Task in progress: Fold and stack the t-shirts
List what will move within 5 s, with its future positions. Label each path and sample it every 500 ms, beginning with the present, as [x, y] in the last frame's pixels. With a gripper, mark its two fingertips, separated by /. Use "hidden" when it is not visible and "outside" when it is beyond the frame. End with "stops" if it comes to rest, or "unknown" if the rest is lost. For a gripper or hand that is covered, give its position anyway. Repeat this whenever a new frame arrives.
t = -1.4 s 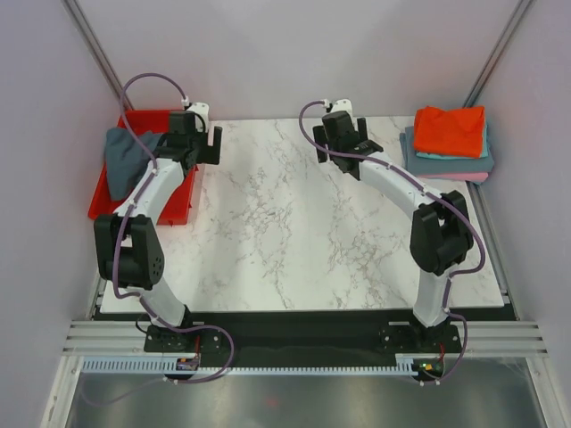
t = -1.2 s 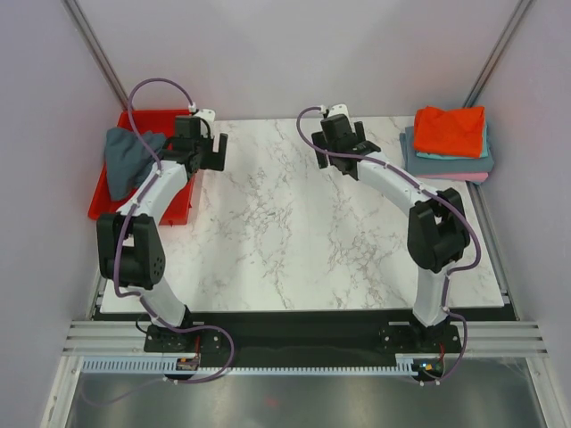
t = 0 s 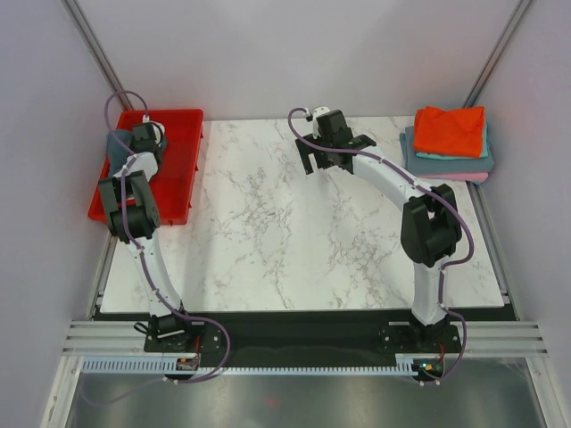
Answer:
blue-grey t-shirt: [131, 160] [179, 160] [227, 160] [277, 162] [298, 185] [309, 199] stops
red plastic bin: [147, 166] [172, 166] [197, 167] [219, 168] [219, 168] [216, 167] [191, 163] [158, 161] stops
robot's left gripper: [132, 167]/[145, 169] [166, 165]/[166, 165] [243, 131]/[243, 131] [272, 154]/[272, 154] [315, 150]/[315, 150] [291, 181]/[310, 189] [257, 163]/[278, 168] [214, 158]/[237, 160] [254, 126]/[279, 137] [243, 171]/[268, 174] [242, 213]/[261, 210]
robot's right gripper: [307, 166]/[331, 156] [309, 160]/[333, 149] [324, 142]/[351, 132] [343, 145]/[371, 132] [382, 136]/[413, 130] [387, 144]/[418, 139] [384, 148]/[414, 143] [383, 148]/[413, 143] [383, 145]/[413, 139] [359, 170]/[383, 162] [334, 184]/[355, 171]

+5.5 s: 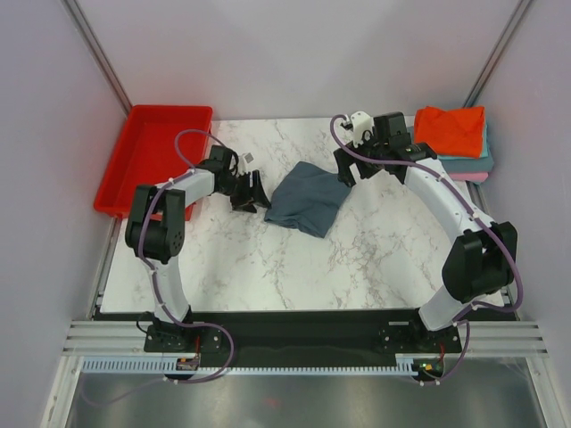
blue-grey t-shirt: [309, 199] [302, 200] [272, 206] [262, 211] [267, 212] [267, 212] [267, 211] [268, 211] [268, 211] [268, 209] [273, 183]
robot's left gripper: [258, 211]/[271, 207] [273, 202]/[273, 202] [274, 142]/[275, 142] [263, 169]/[284, 176] [234, 206]/[256, 206] [239, 206]/[240, 206] [243, 183]/[243, 183] [263, 99]/[272, 104] [241, 198]/[260, 199] [251, 205]/[251, 205] [276, 127]/[276, 127]
robot's right gripper: [339, 178]/[361, 163] [345, 170]/[368, 156] [358, 156]/[384, 143] [350, 159]/[374, 145] [339, 161]/[362, 147] [341, 160]/[364, 146] [342, 161]/[366, 147] [343, 159]/[367, 145] [346, 162]/[370, 146] stops

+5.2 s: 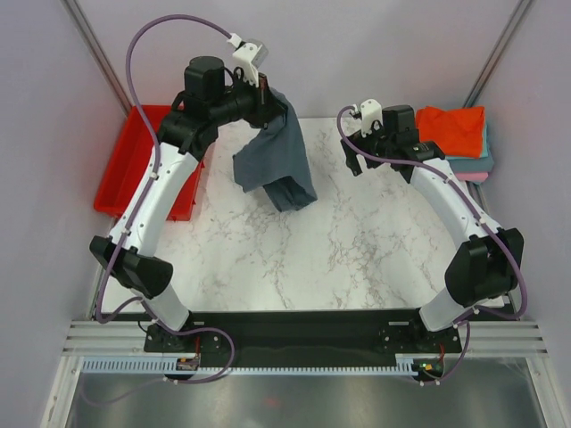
blue-grey t-shirt: [277, 159] [287, 176] [297, 193] [299, 195] [311, 198] [325, 208] [327, 212] [327, 212] [326, 212] [324, 211] [321, 210]
robot's left gripper: [286, 107]/[286, 107] [276, 136]/[299, 147] [224, 157]/[252, 163] [204, 156]/[232, 158] [215, 164]/[240, 163] [239, 177]/[260, 174] [248, 160]/[265, 160] [253, 167]/[266, 167] [262, 168]/[264, 168] [261, 168]/[261, 168] [261, 161]/[261, 161]
robot's right gripper: [348, 163]/[372, 148] [352, 159]/[376, 144] [281, 197]/[292, 174] [284, 189]/[284, 189] [361, 122]/[361, 122] [354, 174]/[374, 152] [296, 201]/[307, 179] [300, 207]/[311, 183] [302, 208]/[313, 184] [313, 235]/[319, 212] [327, 241]/[331, 217]

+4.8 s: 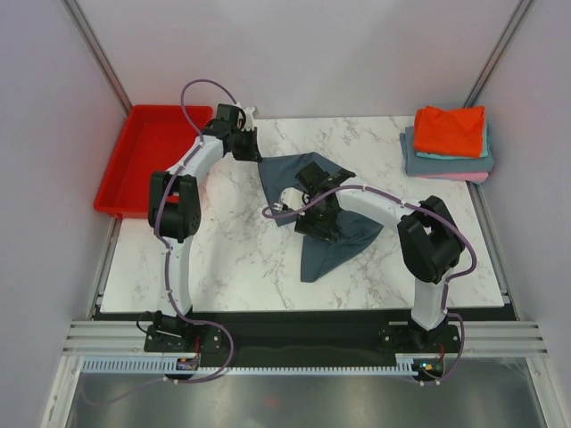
robot's left gripper: [261, 160]/[261, 160] [262, 162]/[262, 162] [262, 165]/[262, 165] [261, 163]/[261, 163] [265, 168]/[265, 168] stops
robot's right gripper: [322, 240]/[327, 216] [333, 229]/[333, 229] [355, 161]/[355, 161] [350, 166]/[361, 153] [359, 197]/[368, 197] [363, 185]/[372, 186] [364, 193]/[372, 194] [364, 198]/[372, 200] [362, 196]/[370, 197] [363, 196]/[365, 197] [367, 187]/[367, 187]

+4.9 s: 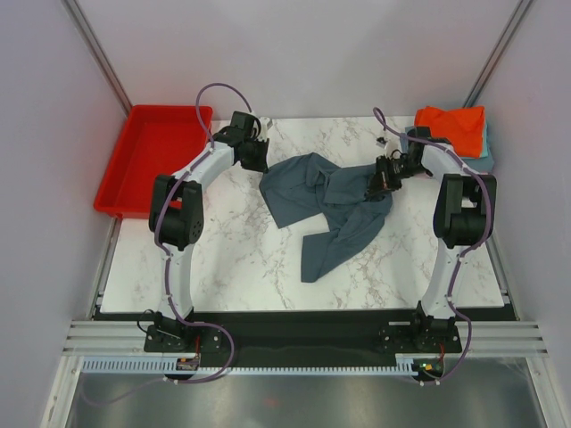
blue-grey t-shirt: [328, 208] [329, 206] [331, 203] [329, 166] [336, 173] [356, 218] [338, 229] stops
robot's left gripper: [267, 171]/[267, 171] [269, 159]/[269, 159] [269, 160]/[269, 160] [238, 115]/[238, 115] [204, 113]/[204, 113] [219, 157]/[219, 157] [241, 172]/[250, 176] [228, 194]/[236, 193] [235, 213]/[241, 211] [237, 218]/[242, 215] [237, 218]/[242, 216]
robot's right gripper: [365, 194]/[365, 194] [366, 153]/[366, 153] [338, 151]/[338, 151] [444, 61]/[444, 61] [491, 85]/[491, 85] [487, 99]/[487, 99] [405, 140]/[405, 140] [405, 128]/[405, 128] [399, 124]/[399, 124] stops

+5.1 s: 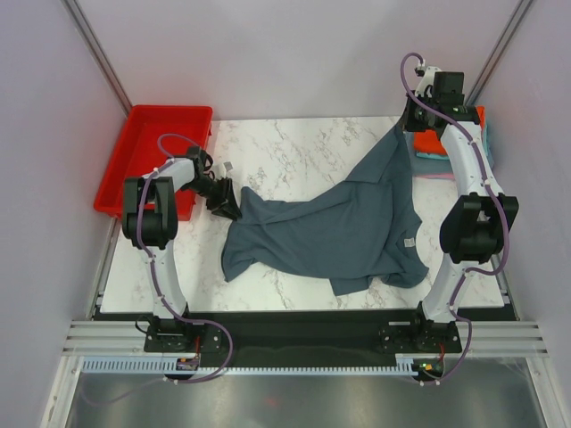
blue-grey t-shirt: [336, 226] [336, 226] [336, 222] [336, 206] [344, 203] [345, 244] [335, 289] [319, 252] [312, 240] [307, 232] [303, 225]
robot's left gripper: [237, 218]/[241, 216] [241, 219]/[241, 219] [238, 211]/[238, 211] [241, 188]/[241, 188] [197, 144]/[197, 144] [148, 171]/[148, 171] [106, 165]/[106, 165] [174, 140]/[174, 140] [198, 173]/[198, 173] [220, 153]/[220, 153] [218, 132]/[218, 132]
robot's right gripper: [398, 124]/[398, 124] [399, 125]/[399, 125] [400, 122]/[400, 122] [424, 103]/[424, 103] [499, 99]/[499, 99] outside outside [493, 100]/[493, 100] [431, 125]/[431, 125] [403, 113]/[403, 113] [393, 107]/[393, 107]

